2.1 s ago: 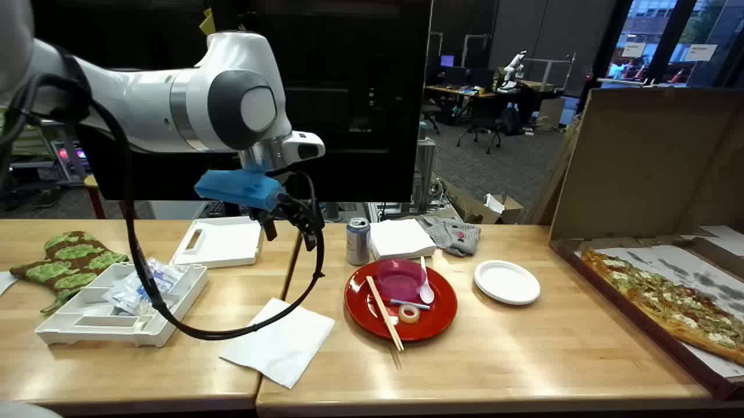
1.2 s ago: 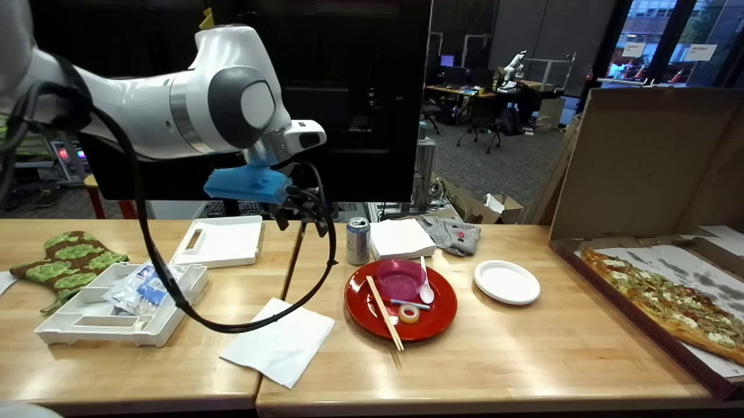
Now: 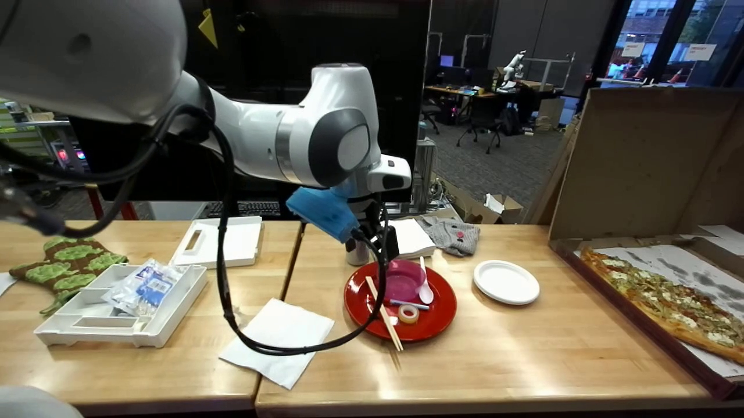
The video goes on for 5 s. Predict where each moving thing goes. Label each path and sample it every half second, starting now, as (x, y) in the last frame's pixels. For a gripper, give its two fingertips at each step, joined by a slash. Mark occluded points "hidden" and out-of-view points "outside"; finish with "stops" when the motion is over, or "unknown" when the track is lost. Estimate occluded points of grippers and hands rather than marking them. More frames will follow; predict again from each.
gripper: (383, 270)/(353, 251) (381, 272)/(352, 252) (374, 288)/(354, 258) (376, 294)/(366, 261) (379, 302)/(371, 269) (387, 307)/(381, 271) (399, 307)/(393, 271) (403, 302)/(397, 268) (388, 302)/(383, 269) (392, 291)/(387, 260) (397, 290)/(392, 262)

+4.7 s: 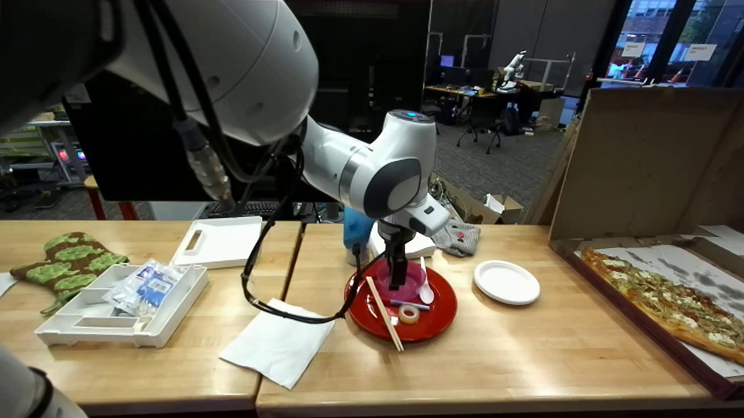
pink translucent bowl: (400, 280) (400, 280) (400, 280) (402, 281) (403, 277) (402, 274) (406, 262) (425, 254) (449, 249) (467, 248) (483, 247)
gripper: (393, 289)/(389, 259) (398, 292)/(394, 265) (399, 300)/(396, 272) (398, 307)/(396, 285) (397, 300)/(396, 295) (399, 292)/(399, 291) (405, 279)/(404, 278) (430, 273)/(429, 271) (450, 268)/(450, 267) (468, 267)/(468, 266) (484, 263)/(485, 261)

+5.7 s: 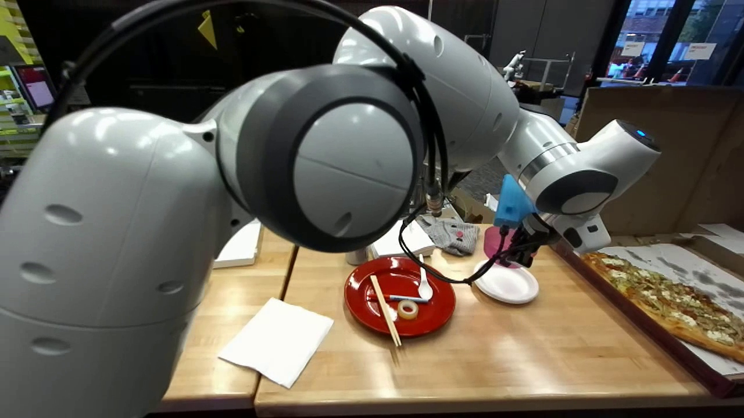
pink translucent bowl: (505, 246) (511, 258) (508, 265) (506, 270) stops
gripper: (502, 264)/(502, 263) (505, 275)/(505, 274) (500, 280)/(500, 279) (500, 287)/(502, 275) (499, 284)/(502, 257) (481, 276)/(473, 243) (436, 286)/(415, 258) (426, 285)/(395, 269) (426, 281)/(393, 267) (431, 271)/(393, 268) (432, 265)/(395, 271)

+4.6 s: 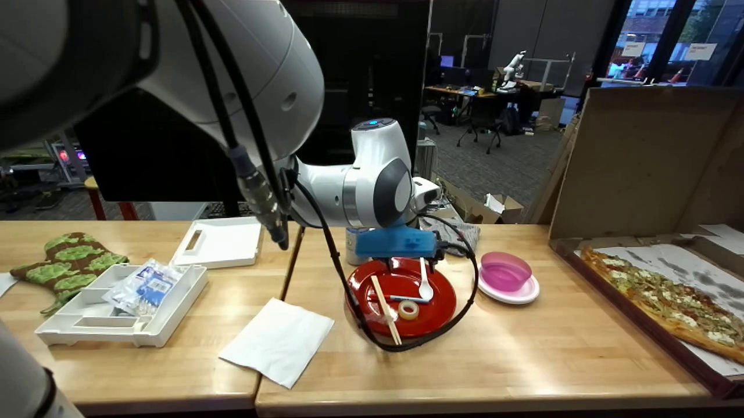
gripper: (431, 271)/(393, 271) (432, 264)/(396, 271) (434, 266)/(399, 270) (435, 277)/(401, 280) (437, 281)/(403, 283) (436, 280)/(403, 283) (435, 281)/(403, 283) (429, 280)/(417, 281) (432, 280)/(414, 281) (441, 277)/(408, 280) (434, 279)/(416, 281)

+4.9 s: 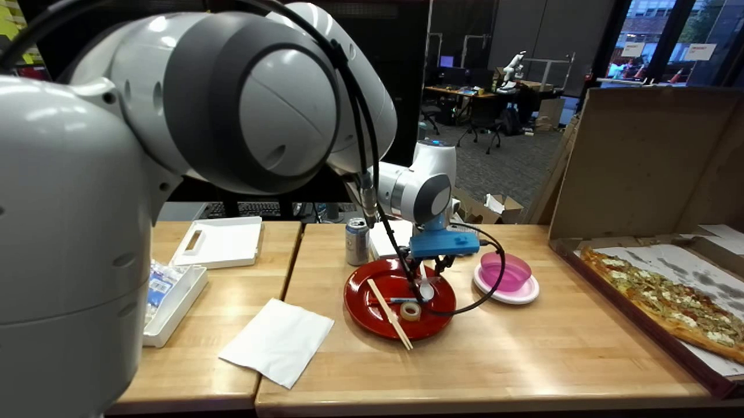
gripper: (435, 280)/(413, 281) (432, 279)/(417, 280) (427, 278)/(423, 278) (426, 278)/(425, 278) (428, 279)/(424, 279) (436, 278)/(414, 280) (437, 274)/(403, 279) (427, 276)/(393, 283) stops

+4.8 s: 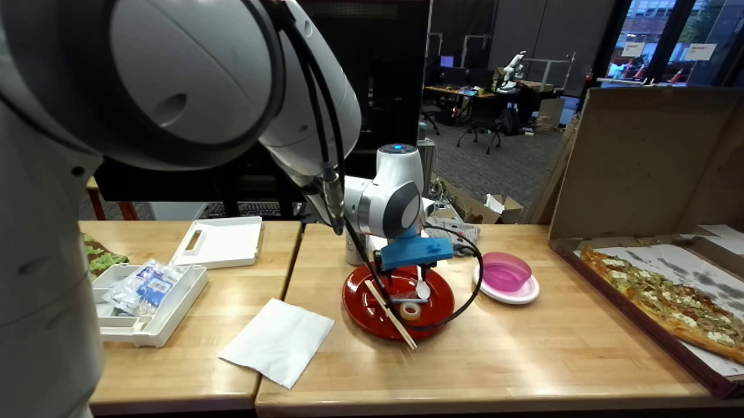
white plastic spoon: (421, 280) (421, 280) (421, 280) (421, 280) (421, 280) (421, 280) (421, 280) (421, 277) (425, 270) (431, 263) (450, 255)
gripper: (422, 279)/(392, 284) (424, 277)/(394, 282) (426, 279)/(397, 283) (426, 280)/(399, 284) (425, 280)/(403, 283) (426, 280)/(404, 282) (425, 282)/(405, 284) (420, 283)/(413, 284) (418, 282)/(416, 282) (428, 268)/(426, 268) (458, 244)/(456, 243)

